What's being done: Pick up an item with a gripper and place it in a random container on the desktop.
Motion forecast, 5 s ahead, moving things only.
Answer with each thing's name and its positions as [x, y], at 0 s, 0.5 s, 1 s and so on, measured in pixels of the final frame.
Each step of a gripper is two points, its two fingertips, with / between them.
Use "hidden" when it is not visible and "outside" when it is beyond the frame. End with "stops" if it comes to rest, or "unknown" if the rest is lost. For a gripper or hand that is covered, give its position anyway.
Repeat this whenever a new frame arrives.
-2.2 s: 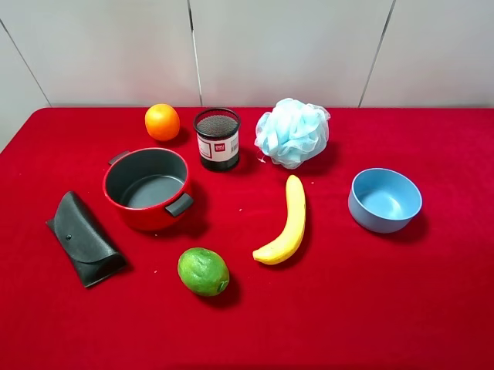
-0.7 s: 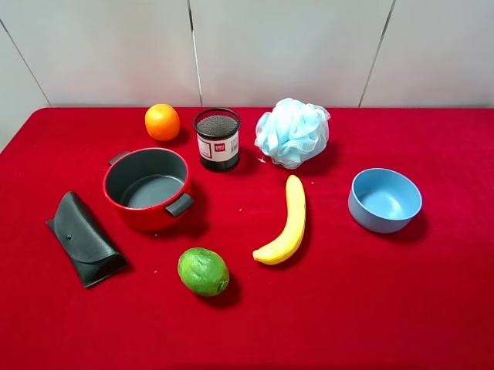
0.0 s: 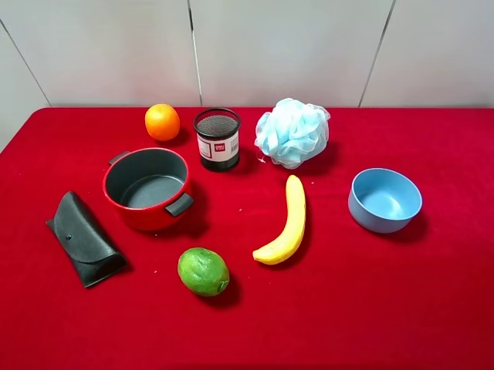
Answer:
black robot gripper: outside outside outside [63, 51]/[9, 15] [182, 32]/[133, 3] [271, 42]/[223, 7] [307, 74]/[260, 37] [317, 98]/[273, 68] [317, 119]/[278, 93] [315, 137]/[281, 113] [313, 146]/[279, 122]

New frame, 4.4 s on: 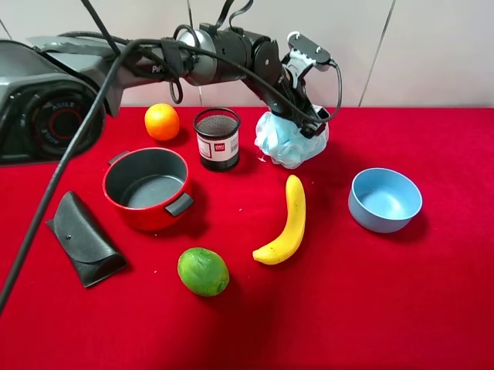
light blue mesh bath sponge: [293, 134] [292, 137] [291, 139] [291, 141] [292, 141] [291, 138] [292, 113] [276, 77] [242, 44] [185, 53] [131, 89]
black robot gripper: [316, 136]/[281, 112] [313, 145]/[279, 120] [311, 153]/[278, 129] [303, 151]/[284, 136] [297, 150]/[289, 142] [297, 145]/[289, 138] [300, 117]/[291, 109] [288, 81]/[277, 72] [259, 44]/[247, 35] [206, 49]/[193, 39] [154, 81]/[140, 72]

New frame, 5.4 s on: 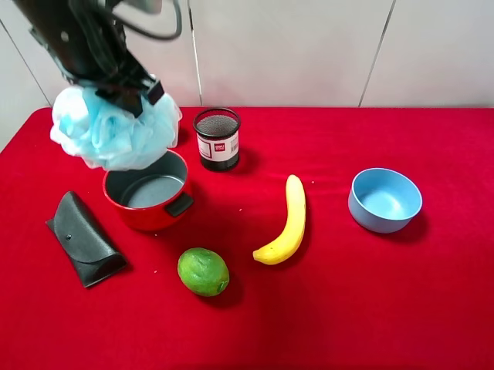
light blue mesh bath sponge: [117, 124] [122, 154] [131, 168] [136, 177] [136, 177] [135, 177] [135, 177] [134, 177] [139, 176] stops
black robot gripper: [137, 117]/[125, 109] [138, 149]/[128, 142] [147, 165]/[136, 158] [152, 175]/[142, 168] [153, 178]/[143, 170] [153, 178]/[142, 170] [153, 177]/[136, 165] [154, 175]/[123, 154] [152, 161]/[104, 129] [121, 161]/[76, 124] [60, 173]/[36, 134]

